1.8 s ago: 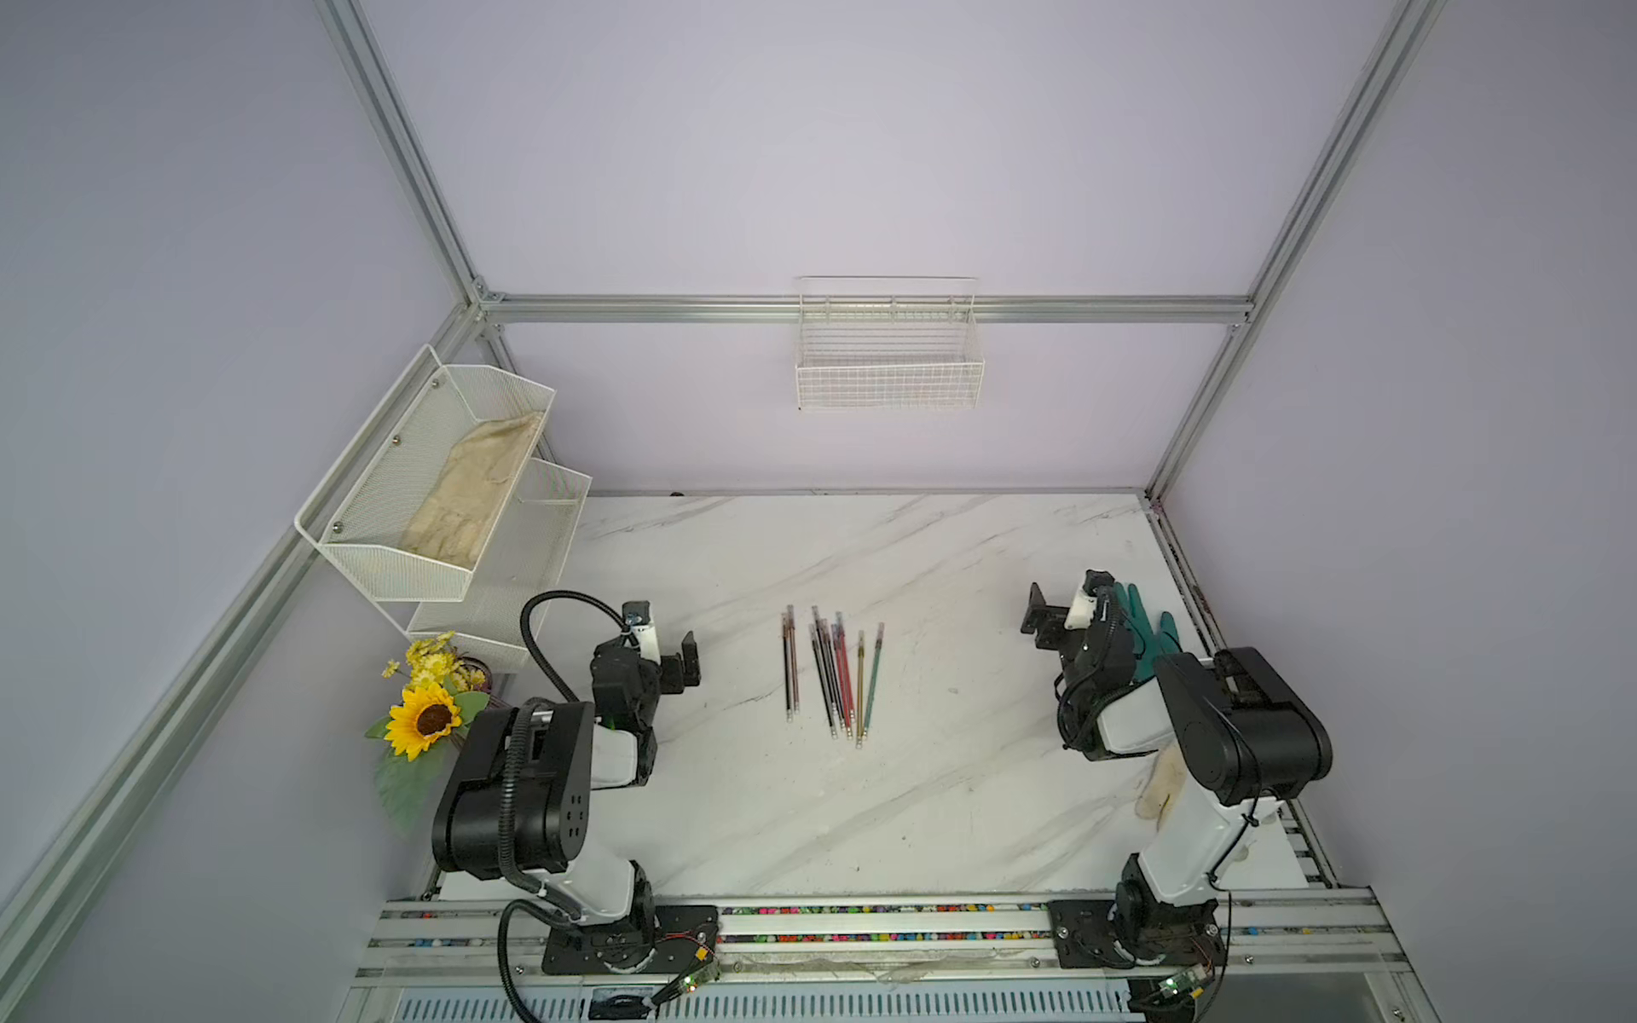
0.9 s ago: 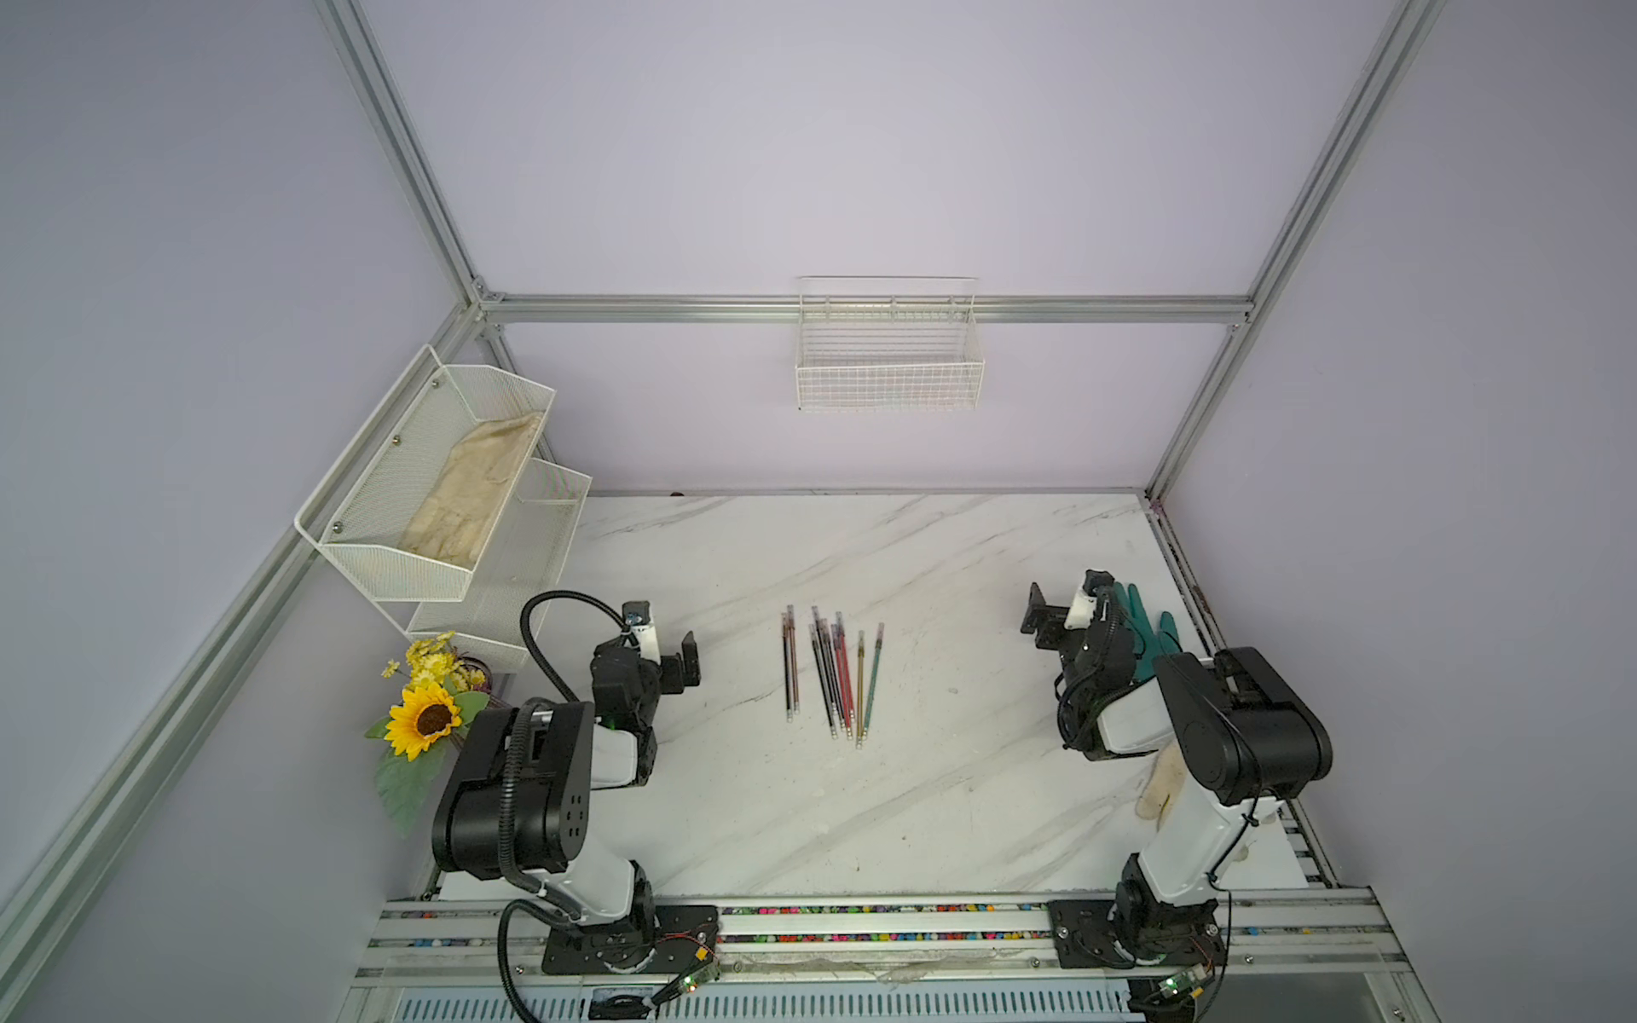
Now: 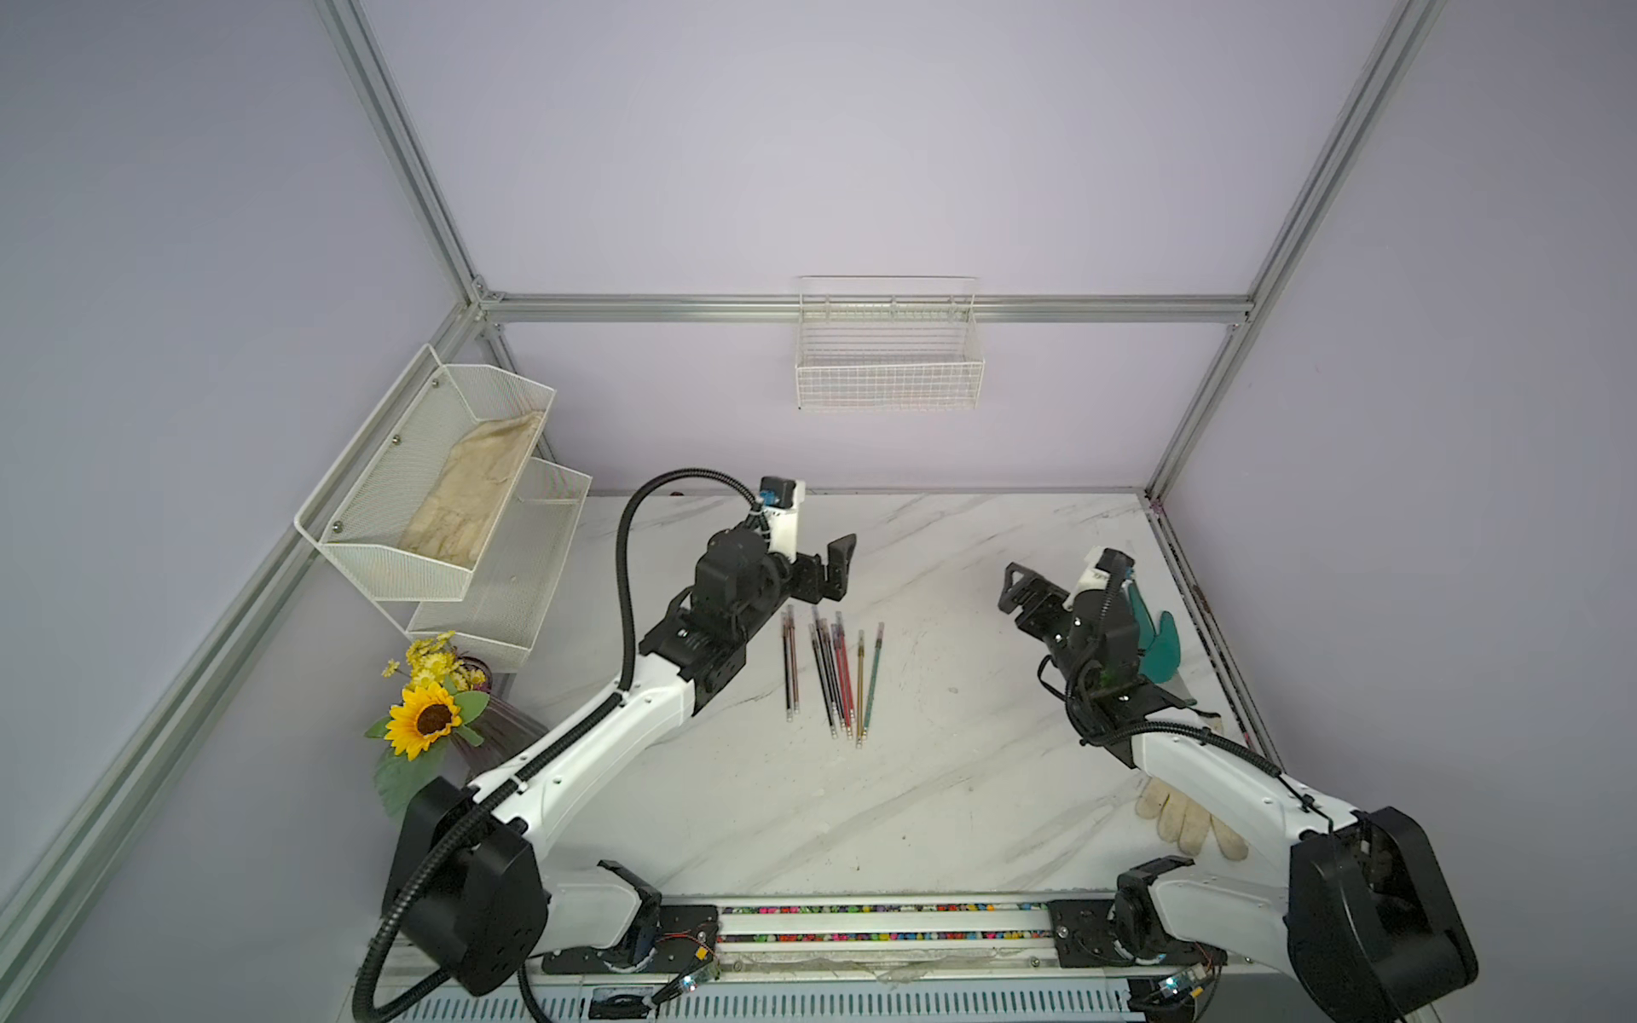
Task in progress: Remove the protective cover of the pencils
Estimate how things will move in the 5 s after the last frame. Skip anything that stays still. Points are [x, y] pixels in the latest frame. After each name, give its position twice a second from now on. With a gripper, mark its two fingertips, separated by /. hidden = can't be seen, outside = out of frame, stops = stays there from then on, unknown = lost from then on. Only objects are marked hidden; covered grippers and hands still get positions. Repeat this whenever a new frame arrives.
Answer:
green pencil: [872, 680] [872, 680] [872, 680] [872, 680] [872, 680] [872, 680] [872, 680] [880, 680] [894, 671] [906, 666] [914, 671]
pink translucent pencil cap: [880, 634] hidden hidden hidden hidden hidden hidden hidden hidden [932, 620] [938, 625]
robot's left gripper: [785, 523]/[848, 539] [865, 612]/[916, 636] [870, 660]/[917, 683] [877, 667]/[906, 680] [867, 672]/[882, 678] [868, 675]/[880, 680] [870, 680]/[876, 682] [886, 678]/[887, 679] [913, 645]/[913, 645] [914, 654]/[914, 654] [926, 660]/[926, 661]
robot's right gripper: [1012, 563]/[1058, 591] [977, 638]/[1025, 652] [999, 645]/[1052, 660] [1000, 646]/[1053, 661] [1001, 648]/[1054, 662] [1001, 648]/[1054, 663] [1001, 649]/[1054, 663] [979, 655]/[1029, 668] [958, 638]/[981, 652] [938, 622]/[953, 634] [931, 619]/[940, 627]

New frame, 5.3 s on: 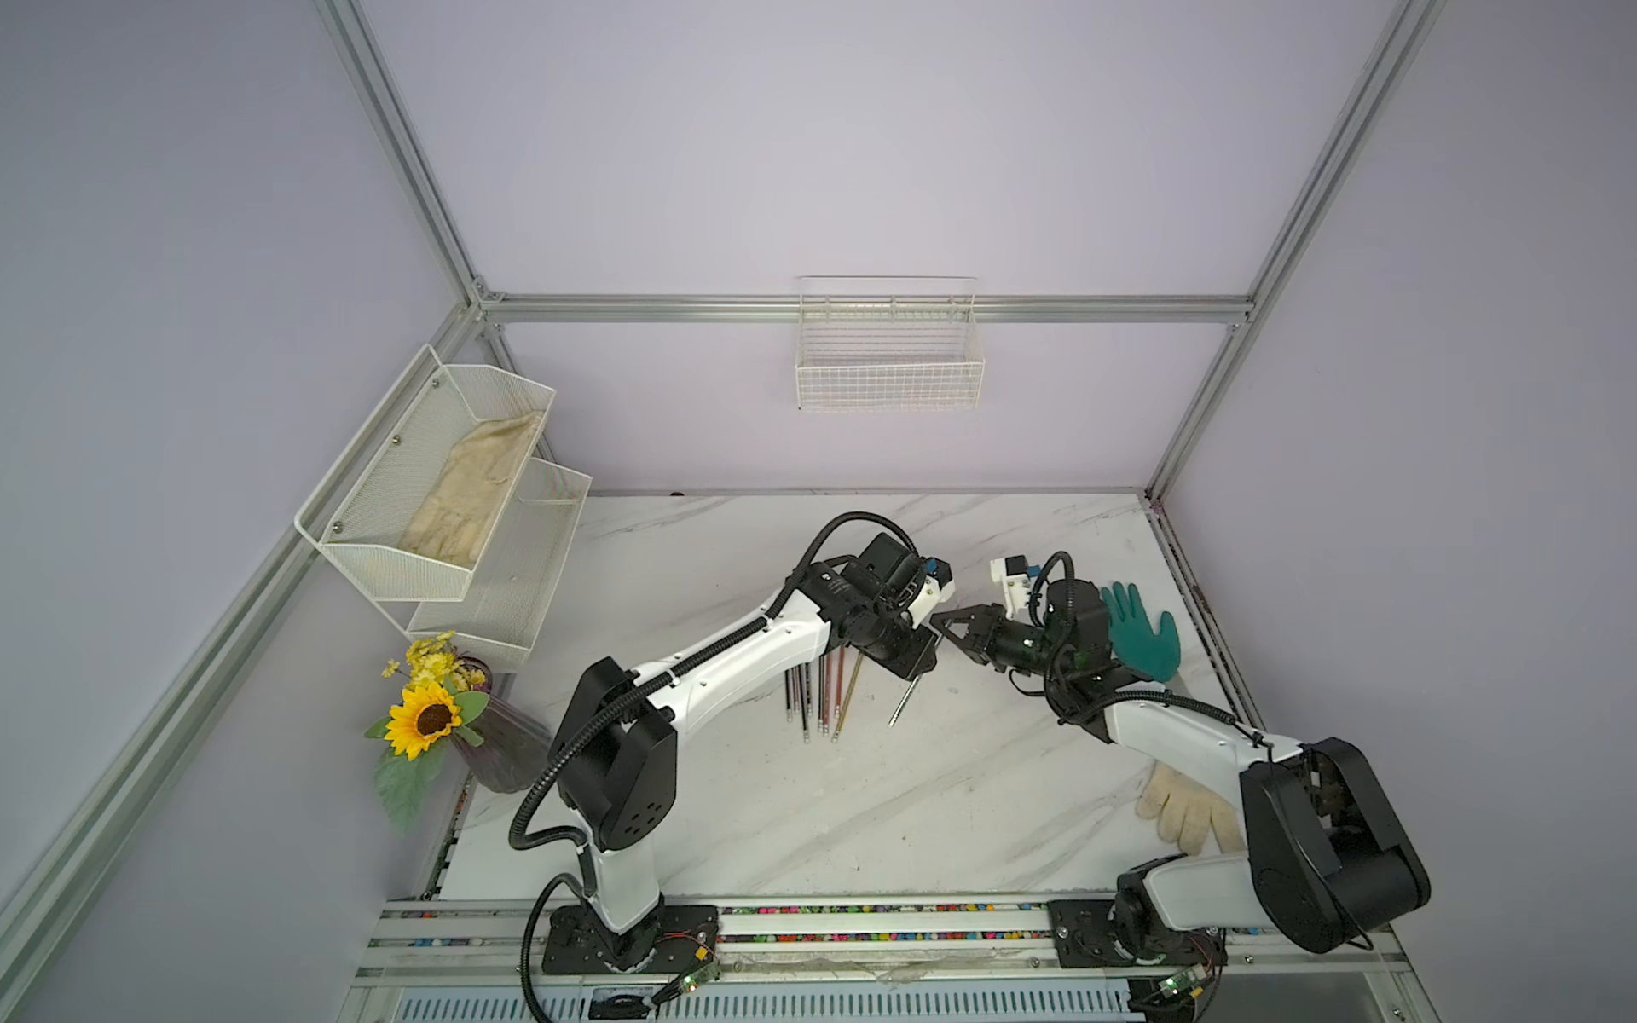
pink translucent pencil cap: [941, 629] [944, 623] [947, 617] [947, 616] [941, 620] [936, 624] [939, 622] [942, 619] [950, 615] [955, 610] [966, 599]
robot's left gripper: [924, 659]/[935, 666] [928, 662]/[935, 666] [933, 666]/[934, 667] [921, 663]/[923, 664] [904, 685]/[906, 686] [906, 682]/[907, 683] [907, 684]/[909, 684] [907, 683]/[909, 684] [916, 677]/[918, 678] stops
robot's right gripper: [931, 620]/[934, 622] [939, 610]/[940, 613] [944, 603]/[945, 605] [939, 600]/[949, 615] [952, 606]/[959, 616] [947, 616]/[953, 627] [944, 606]/[948, 614] [945, 606]/[947, 611] [959, 596]/[960, 599] [961, 592]/[963, 594] [971, 590]/[972, 593]

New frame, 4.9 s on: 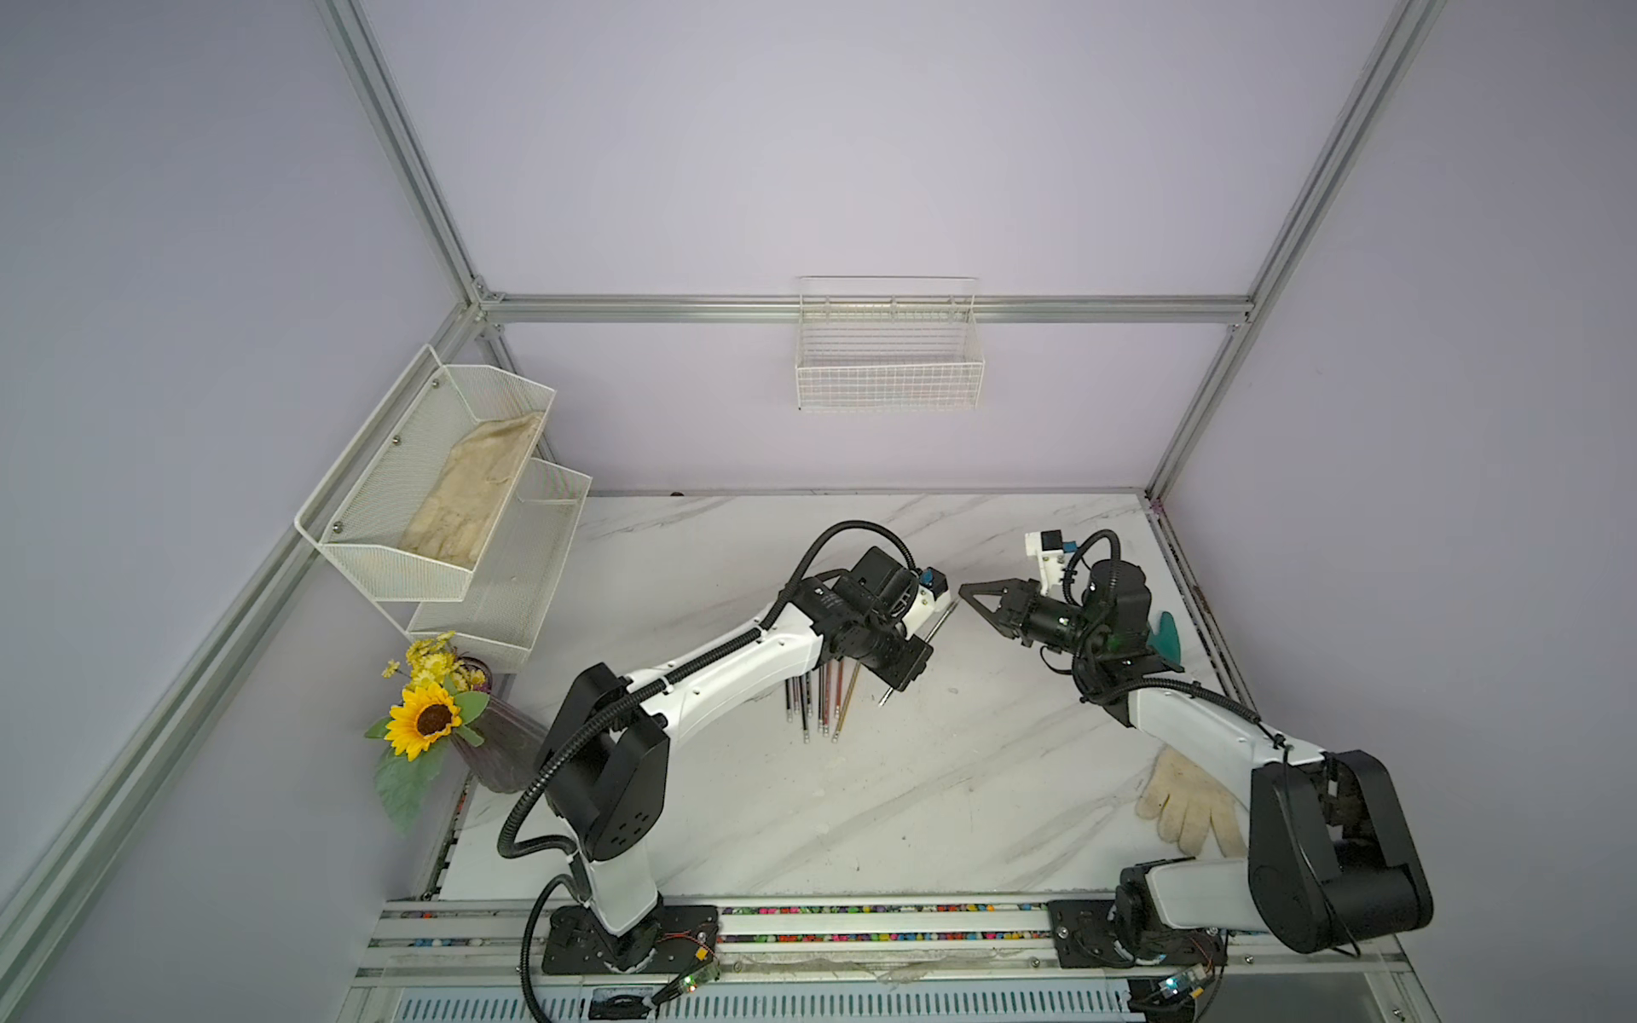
green pencil: [918, 655] [908, 670] [923, 668] [918, 673] [916, 679] [914, 676] [907, 685] [921, 698] [933, 706] stops
pink translucent pencil cap: [957, 604] [1003, 583] [1010, 591] [992, 637] stops
robot's left gripper: [920, 669]/[921, 670] [912, 684]/[913, 685] [928, 686]/[930, 686] [923, 690]/[925, 691] [920, 698]/[921, 698] [919, 691]/[920, 692] [911, 701]/[913, 701] [894, 697]/[911, 700] [877, 689]/[893, 693] [837, 679]/[852, 682] [843, 686]/[857, 689]
robot's right gripper: [963, 588]/[965, 590] [1009, 570]/[1010, 572] [1017, 574]/[1021, 577] [997, 625]/[1001, 627] [991, 618]/[999, 622] [989, 614]/[1000, 621] [996, 577]/[1012, 587] [997, 585]/[1013, 594] [987, 609]/[1002, 618] [934, 697]/[949, 707] [924, 696]/[938, 706]

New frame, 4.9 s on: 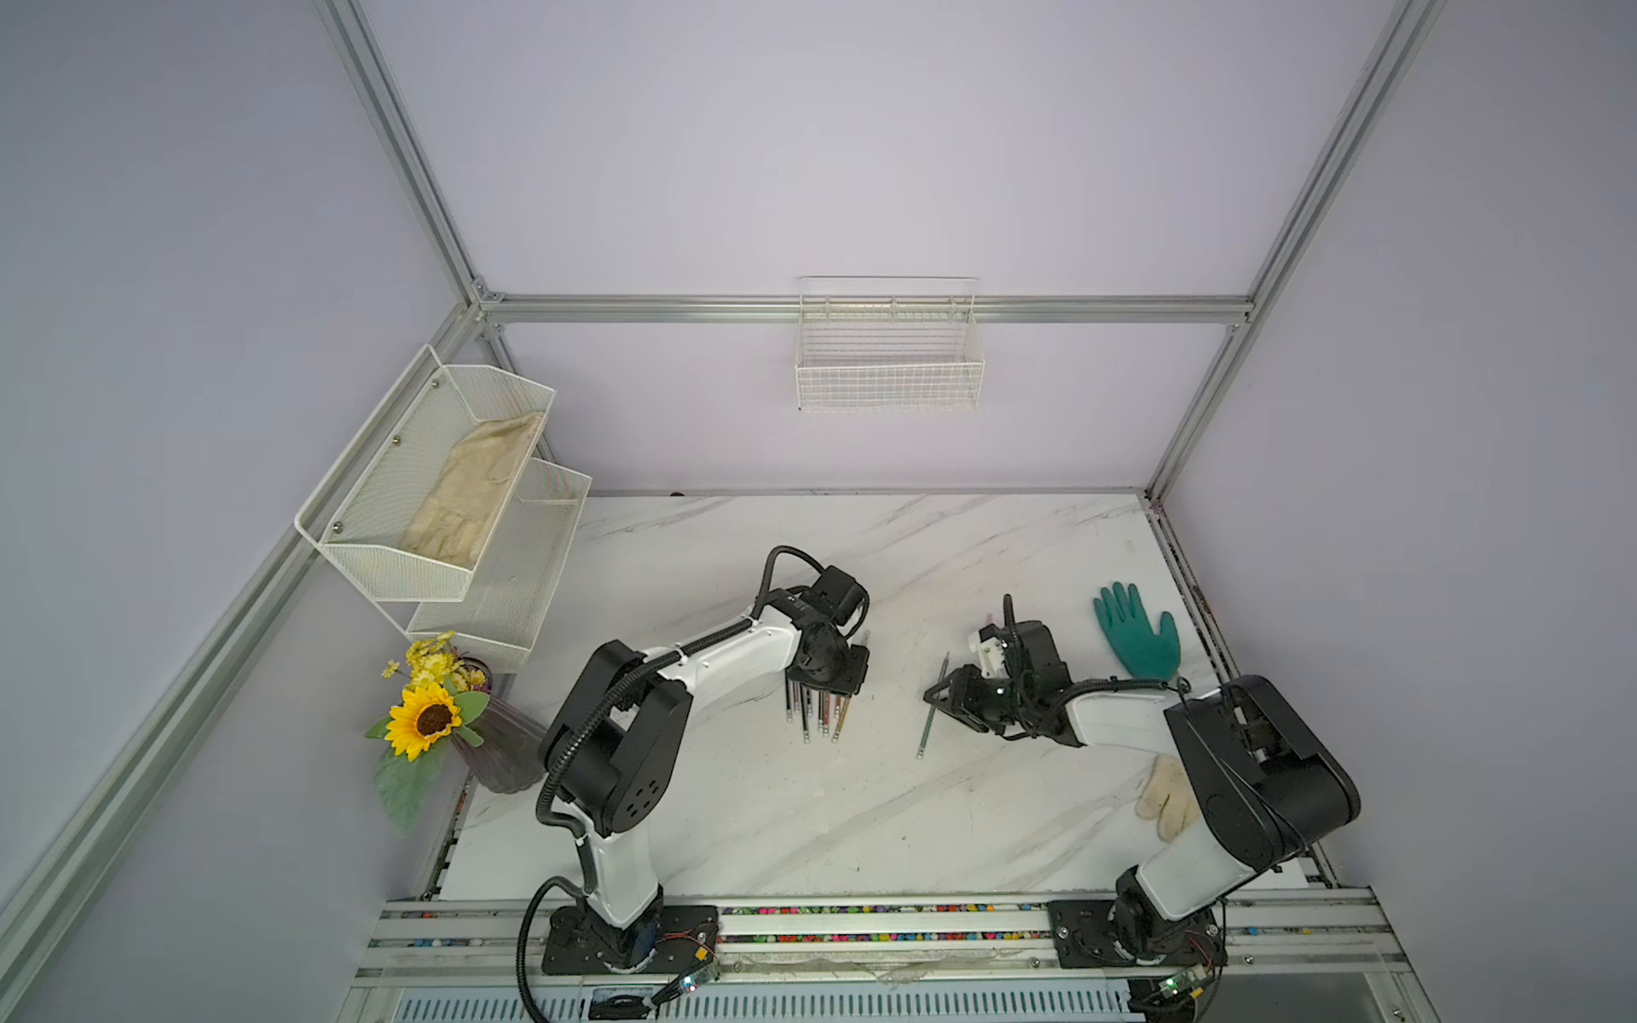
yellow pencil: [849, 688] [849, 688] [850, 688] [857, 689] [870, 696] [903, 698] [911, 701] [911, 699] [911, 698] [913, 690] [901, 676]
grey translucent pencil cap: [864, 637] hidden hidden hidden hidden [926, 652] [934, 655] [932, 652] [931, 650] [931, 642] [921, 628]
robot's left gripper: [842, 683]/[856, 686] [845, 698]/[858, 701] [849, 696]/[857, 698] [854, 697]/[855, 697] [872, 701]/[872, 701] [905, 703]/[905, 703] [913, 701]/[913, 701] [915, 701]/[915, 701] [907, 699]/[924, 705] [917, 703]/[918, 704] [904, 691]/[905, 692]
robot's right gripper: [924, 697]/[938, 706] [934, 670]/[949, 679] [943, 659]/[958, 667] [948, 660]/[964, 668] [944, 661]/[959, 669] [931, 660]/[944, 668] [924, 664]/[936, 672] [920, 660]/[923, 662] [919, 654]/[921, 656] [923, 649]/[925, 651] [933, 650]/[943, 660]

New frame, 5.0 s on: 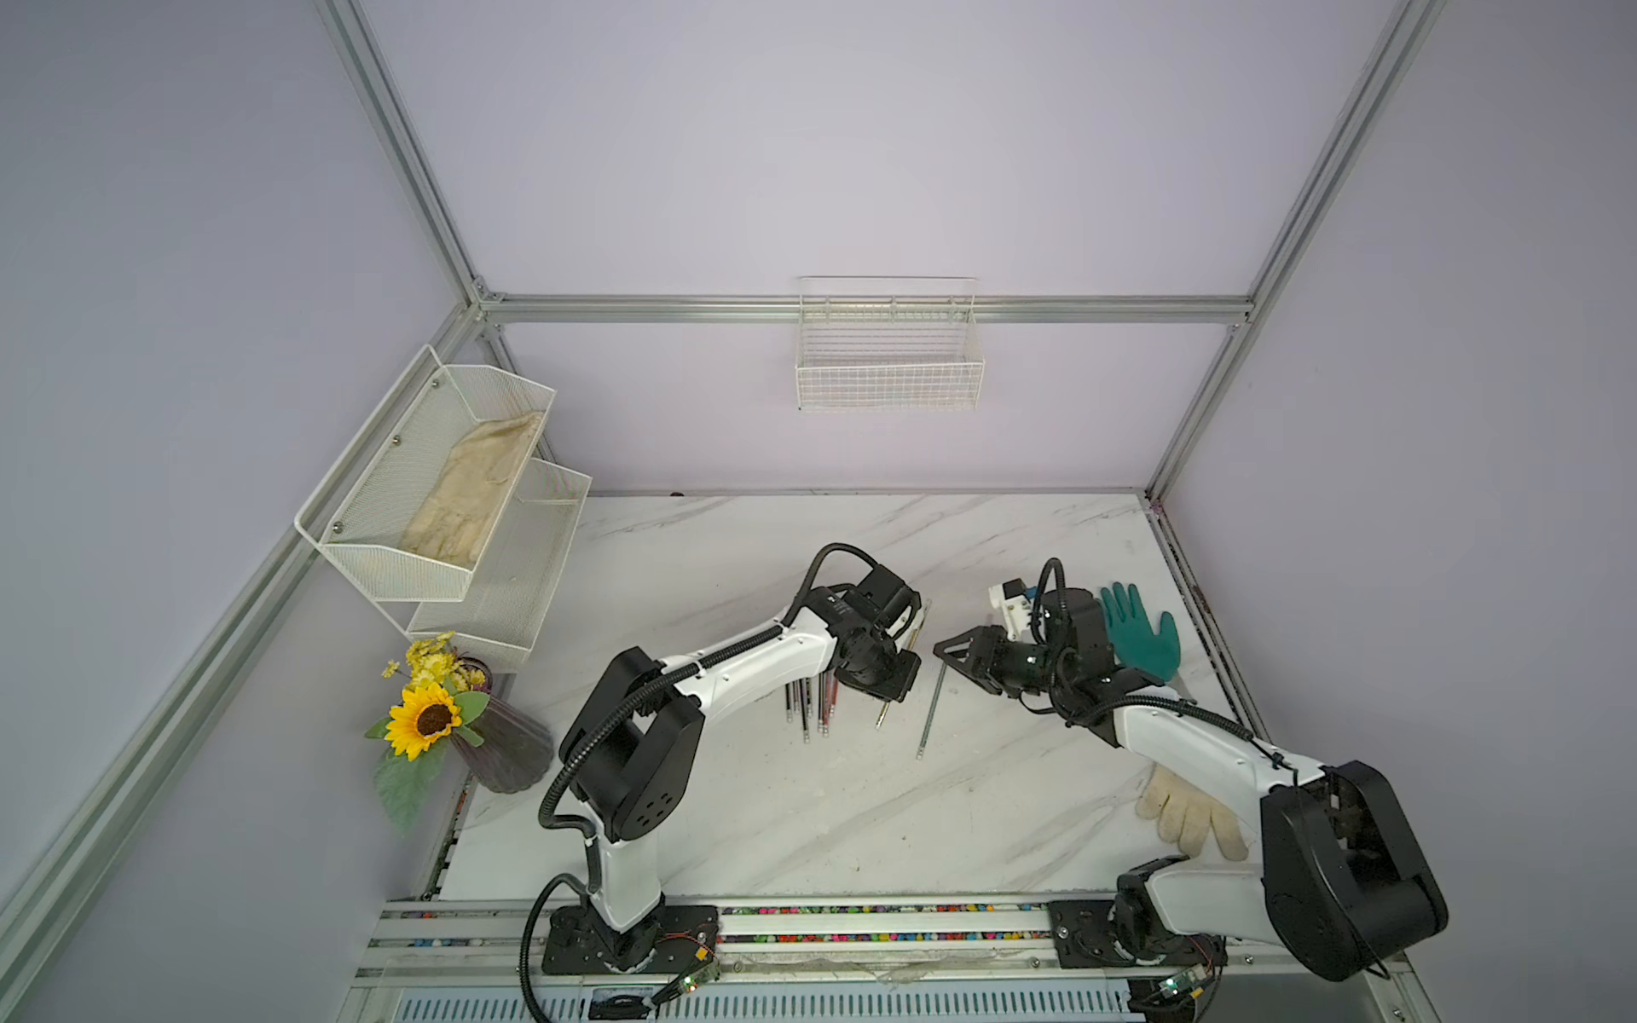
yellow pencil: [900, 675] [908, 683] [913, 685] [919, 693] [923, 697] [927, 697] [936, 686] [930, 697] [921, 701] [905, 696] [895, 708]
grey translucent pencil cap: [921, 627] [934, 629] [939, 632] [946, 639] [951, 644] [955, 641] [965, 630] [970, 612] [991, 611] [1006, 638] [1000, 642]
robot's left gripper: [903, 691]/[904, 691] [908, 700]/[909, 700] [914, 702]/[915, 703] [921, 715]/[922, 716] [925, 719]/[926, 720] [927, 718]/[928, 719] [938, 708]/[939, 708] [931, 720]/[932, 720] [922, 722]/[924, 723] [906, 722]/[908, 723] [899, 729]/[900, 730]
robot's right gripper: [935, 649]/[946, 658] [960, 636]/[971, 646] [957, 637]/[967, 646] [954, 627]/[963, 635] [952, 629]/[958, 636] [956, 629]/[958, 632] [969, 615]/[972, 618] [977, 601]/[979, 603] [1010, 582]/[1013, 584] [1009, 632]/[1013, 635] [1001, 628]/[1005, 631]

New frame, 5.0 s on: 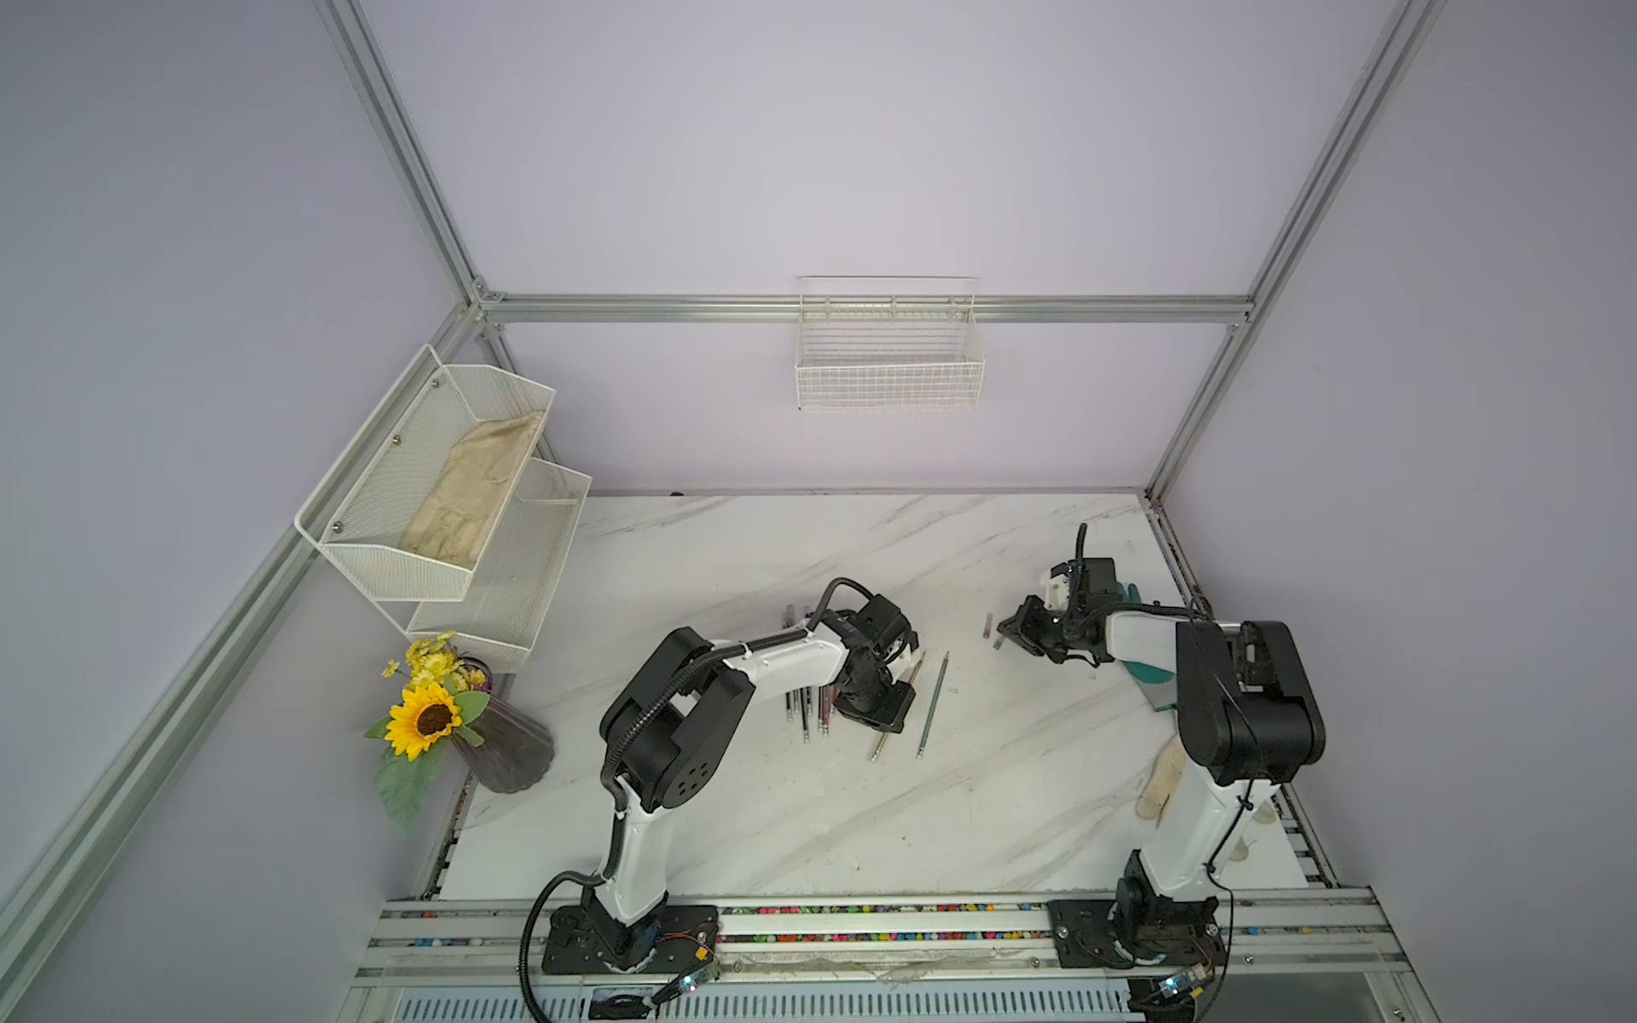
robot's left gripper: [899, 729]/[900, 730] [901, 731]/[902, 731] [901, 732]/[903, 732] [902, 730]/[909, 732] [906, 725]/[913, 726] [911, 722]/[918, 723] [918, 719]/[926, 720] [899, 727]/[899, 727] [889, 751]/[889, 751] [896, 765]/[896, 765] [901, 769]/[901, 769]
robot's right gripper: [1001, 628]/[1005, 631] [999, 622]/[1006, 627] [999, 620]/[1006, 627] [1015, 575]/[1023, 581] [1021, 595]/[1028, 600] [1023, 607]/[1030, 613] [1019, 630]/[1026, 636] [970, 711]/[977, 715] [975, 723]/[983, 728] stops

